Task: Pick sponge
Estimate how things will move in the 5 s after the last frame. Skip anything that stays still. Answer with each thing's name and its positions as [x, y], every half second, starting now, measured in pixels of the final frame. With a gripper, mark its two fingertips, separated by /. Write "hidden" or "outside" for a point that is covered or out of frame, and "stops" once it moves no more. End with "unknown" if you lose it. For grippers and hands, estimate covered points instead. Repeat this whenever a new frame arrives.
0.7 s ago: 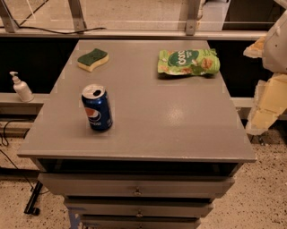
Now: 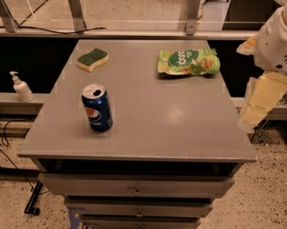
green and yellow sponge: [93, 60] [93, 60] [93, 60] [93, 60] [93, 60] [93, 60] [93, 60] [93, 60] [93, 60] [97, 59] [102, 57]
robot gripper: [244, 127]/[238, 50] [214, 114]/[210, 44] [183, 102]/[182, 38] [156, 90]/[159, 32] [135, 76]/[148, 26] [117, 71]/[133, 33] [104, 69]/[120, 37] [93, 69]/[108, 41] [82, 68]/[96, 45] [90, 64]/[99, 48] [97, 61]/[104, 48]

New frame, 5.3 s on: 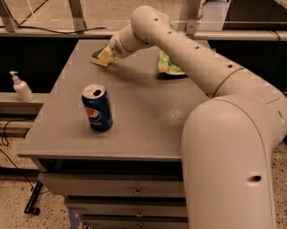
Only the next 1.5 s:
green and yellow sponge: [106, 56] [104, 51] [97, 42] [93, 36]
robot gripper: [101, 60]/[107, 47] [100, 51]/[105, 43] [94, 41]/[98, 35] [90, 34]/[94, 29]

